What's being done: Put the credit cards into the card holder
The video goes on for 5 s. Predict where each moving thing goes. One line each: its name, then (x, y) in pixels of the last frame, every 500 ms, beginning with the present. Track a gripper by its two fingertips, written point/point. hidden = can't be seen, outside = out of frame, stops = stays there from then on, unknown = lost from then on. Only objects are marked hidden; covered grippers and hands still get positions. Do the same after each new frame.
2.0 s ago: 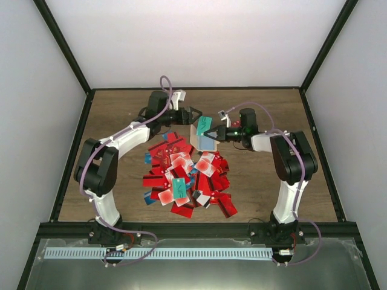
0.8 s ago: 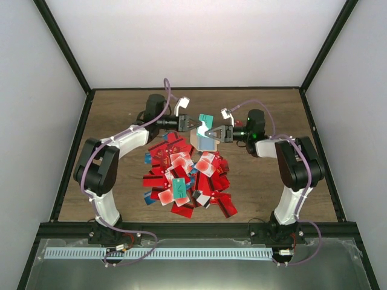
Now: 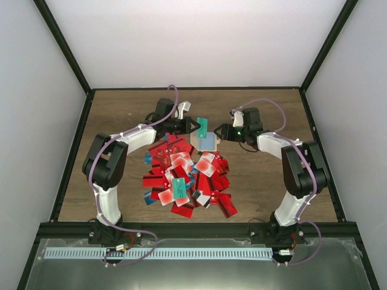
teal VIP card: (202, 127) (200, 132) (197, 133) (197, 135) (199, 136) (200, 137) (200, 138) (201, 138) (203, 138) stops
robot's left gripper: (199, 126)/(199, 126) (198, 130)/(198, 130) (195, 132)/(195, 132) (195, 134)/(196, 134) (197, 134)/(197, 134) (198, 136)/(198, 136) (198, 136)/(198, 136) (199, 136)/(199, 136) stops
robot's right gripper: (214, 131)/(222, 132) (217, 134)/(222, 135) (220, 135)/(220, 135) (220, 135)/(220, 135) (217, 140)/(217, 140) stops

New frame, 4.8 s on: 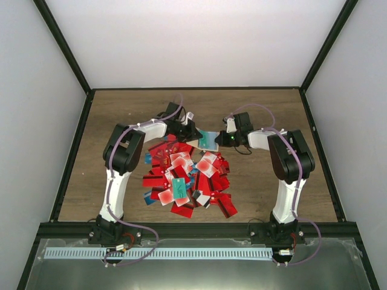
teal VIP card: (204, 139) (205, 139) (206, 140) (204, 139) (200, 138) stops
beige card holder: (204, 140) (203, 140) (202, 140) (200, 140) (196, 139) (192, 138) stops
robot's left gripper: (201, 137)/(201, 137) (202, 137)/(202, 137) (201, 139)/(203, 137) (198, 139)/(202, 137) (194, 138)/(201, 136) (188, 138)/(200, 136) (185, 137)/(200, 134) (187, 134)/(192, 134) (186, 136)/(187, 136) (187, 137)/(187, 137) (190, 136)/(190, 136)
robot's right gripper: (215, 141)/(215, 141) (215, 141)/(215, 141) (215, 140)/(217, 140) (217, 140)/(219, 140) (217, 140)/(217, 140) (214, 140)/(215, 140) (207, 130)/(209, 130) (200, 132)/(201, 132) (204, 135)/(205, 135) stops

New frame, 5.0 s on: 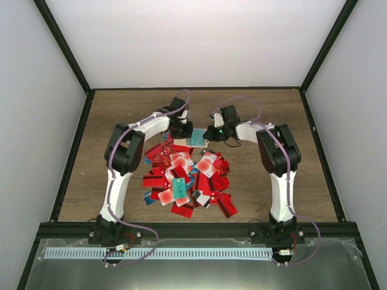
teal VIP card: (197, 137) (198, 137) (197, 138) (197, 138) (198, 138) (198, 138) (198, 137) (196, 137) (192, 137) (186, 137) hidden
robot's left gripper: (190, 136)/(190, 136) (188, 136)/(191, 136) (188, 135)/(190, 135) (193, 136)/(194, 136) (193, 138)/(193, 138) (193, 138)/(193, 138) (193, 138)/(193, 138) (194, 138)/(194, 138) (190, 134)/(190, 134) (179, 133)/(179, 133) (176, 133)/(176, 133)
robot's right gripper: (203, 137)/(204, 137) (203, 136)/(204, 136) (200, 132)/(202, 132) (200, 133)/(204, 134) (200, 135)/(205, 135) (201, 137)/(206, 138) (199, 135)/(204, 137) (196, 135)/(201, 136) (192, 133)/(197, 134) (184, 132)/(189, 133) (181, 133)/(186, 134)

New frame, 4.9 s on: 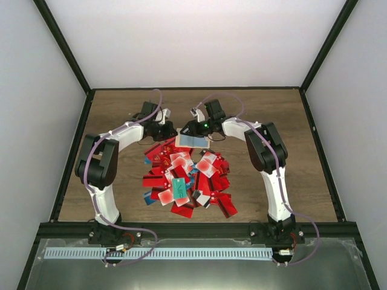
robot's left gripper: (177, 134)/(177, 134) (177, 137)/(179, 136) (173, 161)/(182, 161) (169, 182)/(174, 182) (174, 183)/(175, 183) (174, 186)/(175, 186) (175, 185)/(175, 185) (175, 186)/(175, 186) (168, 182)/(170, 182) (168, 189)/(169, 189) (170, 189)/(171, 189)
robot's right gripper: (180, 133)/(186, 134) (189, 134)/(195, 134) (200, 160)/(207, 160) (183, 185)/(189, 183) (180, 189)/(187, 187) (178, 185)/(186, 184) (180, 185)/(184, 185) (179, 189)/(182, 189) stops

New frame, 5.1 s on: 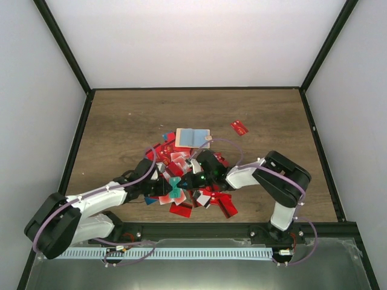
teal VIP card: (175, 187) (182, 187) (190, 182) (195, 178) (199, 178) (202, 177) (204, 181) (201, 194) stops
red card with black stripe: (175, 171) (177, 174) (180, 176) (184, 174) (187, 173) (191, 171) (191, 170) (185, 157) (185, 150) (187, 145) (189, 140)
robot's left gripper: (169, 189)/(172, 189) (159, 173)/(177, 172) (162, 172)/(177, 173) (174, 173)/(186, 174) (181, 173)/(188, 174) (189, 173)/(190, 173) (187, 175)/(187, 175) (182, 162)/(182, 162) (184, 151)/(184, 151) (187, 150)/(187, 150) (186, 149)/(190, 145)
robot's right gripper: (178, 186)/(178, 186) (185, 186)/(185, 186) (192, 182)/(192, 182) (201, 176)/(201, 176) (207, 175)/(208, 175) (206, 175)/(206, 175) (208, 177)/(211, 177) (206, 173)/(213, 174) (200, 158)/(202, 161) (193, 146)/(193, 149) (192, 143)/(192, 143)

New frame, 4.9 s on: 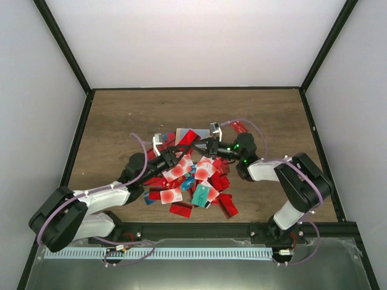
red card with black stripe: (188, 141) (195, 134) (199, 132) (199, 135) (198, 135) (195, 134) (193, 134) (191, 134) stops
robot's left gripper: (186, 150)/(189, 147) (174, 133)/(183, 130) (176, 134)/(183, 132) (175, 137)/(181, 136) stops
robot's right gripper: (191, 144)/(191, 144) (204, 132)/(204, 132) (202, 134)/(202, 134) (202, 136)/(202, 136) (201, 136)/(201, 136) (199, 136)/(199, 136) (196, 136)/(196, 136) (195, 135)/(195, 135) (193, 136)/(193, 136) (193, 137)/(193, 138) (190, 134)/(195, 136)

